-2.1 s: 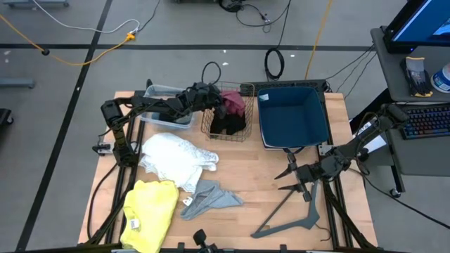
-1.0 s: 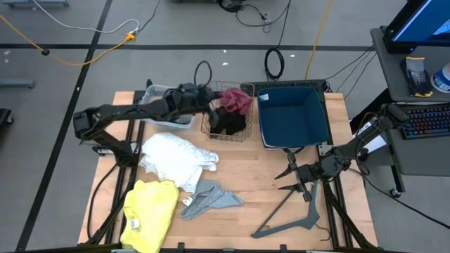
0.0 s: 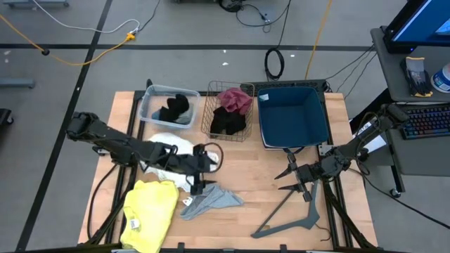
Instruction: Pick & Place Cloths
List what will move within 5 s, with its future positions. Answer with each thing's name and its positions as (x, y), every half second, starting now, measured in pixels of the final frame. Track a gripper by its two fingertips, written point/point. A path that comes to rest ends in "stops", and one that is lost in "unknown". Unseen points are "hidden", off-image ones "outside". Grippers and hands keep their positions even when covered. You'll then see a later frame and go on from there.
gray cloth: (210, 199) (210, 199) (210, 199) (212, 201) (214, 204) (217, 207) (222, 204) (228, 188) (233, 153) (233, 123) (226, 99)
robot's left gripper: (217, 164)/(216, 181) (213, 178)/(213, 196) (211, 183)/(212, 199) (211, 188)/(212, 202) (212, 201)/(212, 203) (215, 204)/(215, 204) (219, 204)/(218, 205) (225, 196)/(224, 196) (235, 160)/(235, 160) (230, 119)/(230, 119) (224, 98)/(224, 98)

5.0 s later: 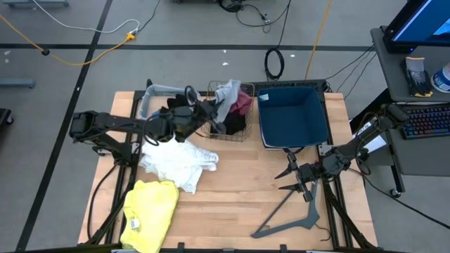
gray cloth: (226, 99) (224, 98) (222, 95) (221, 94) (222, 101) (224, 109) stops
robot's left gripper: (224, 98)/(224, 98) (223, 95)/(223, 95) (220, 89)/(220, 89) (221, 85)/(221, 85) (227, 94)/(227, 94) (226, 104)/(226, 104) (226, 110)/(227, 110) (226, 110)/(227, 111) (224, 108)/(230, 113) (222, 100)/(231, 108) (213, 128)/(218, 139)

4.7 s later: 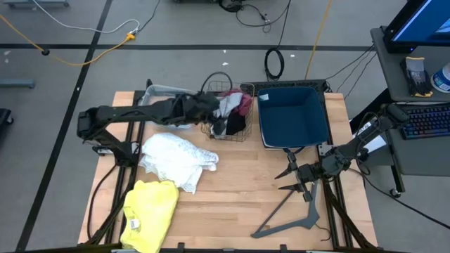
white cloth: (176, 160) (176, 160) (176, 160) (176, 160) (176, 160) (176, 160) (177, 160) (182, 163) (190, 169) (198, 176) (210, 183)
robot's left gripper: (219, 108)/(227, 117) (209, 142)/(212, 154) (191, 158)/(195, 169) (182, 156)/(186, 167) (177, 152)/(179, 163) (178, 153)/(178, 164) (178, 154)/(179, 165) (182, 155)/(184, 165) (188, 165)/(188, 166) (200, 179)/(200, 179) (211, 183)/(211, 184)

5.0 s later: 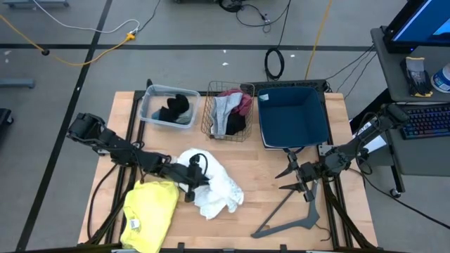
white cloth: (210, 183) (217, 193) (223, 199) (226, 197) (229, 194) (230, 194) (230, 192) (230, 195) (229, 198) (230, 196) (233, 195)
robot's left gripper: (211, 183)/(211, 184) (217, 187)/(217, 187) (217, 190)/(217, 190) (224, 186)/(224, 187) (228, 183)/(228, 183) (228, 183)/(228, 183) (229, 179)/(229, 179) (230, 176)/(229, 176) (230, 177)/(230, 177) (234, 168)/(233, 170) (235, 162)/(233, 171)
robot's right gripper: (279, 188)/(275, 179) (279, 187)/(276, 178) (286, 193)/(281, 183) (268, 194)/(266, 184) (248, 196)/(247, 180) (246, 191)/(246, 172) (241, 185)/(238, 165) (232, 189)/(228, 174) (233, 190)/(232, 189) (233, 190)/(232, 189) (234, 187)/(233, 185)

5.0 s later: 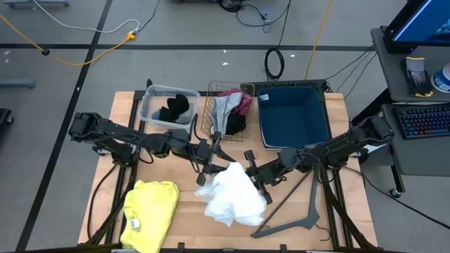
white cloth: (233, 195) (237, 188) (242, 174) (263, 136) (284, 99) (286, 100) (288, 100) (283, 109) (285, 116) (286, 120) (286, 120)
robot's left gripper: (235, 162)/(233, 171) (216, 151)/(213, 166) (205, 154)/(202, 167) (204, 146)/(203, 160) stops
robot's right gripper: (234, 187)/(233, 185) (238, 178)/(238, 177) (246, 158)/(246, 156) (270, 113)/(271, 112) (289, 90)/(290, 90) (292, 91)/(293, 91) (296, 91)/(297, 90) (291, 98)/(292, 97) (293, 108)/(294, 107) (292, 115)/(293, 114) (291, 117)/(294, 115)

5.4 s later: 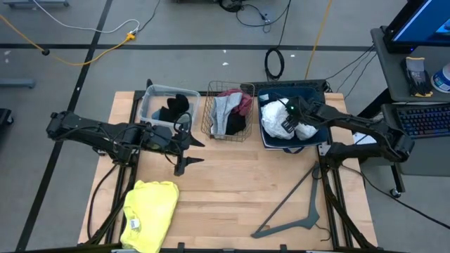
yellow cloth: (150, 215) (150, 215) (150, 215) (150, 215) (150, 215) (150, 215) (150, 215) (150, 215) (150, 215) (150, 216) (171, 209)
robot's left gripper: (205, 146)/(204, 159) (205, 146)/(204, 159) (200, 158)/(199, 171) (183, 172)/(187, 182) (161, 177)/(169, 185) (153, 186)/(162, 193) (145, 193)/(156, 199) (146, 193)/(156, 199) (152, 195)/(161, 201) (160, 195)/(161, 196) (183, 192)/(184, 192)

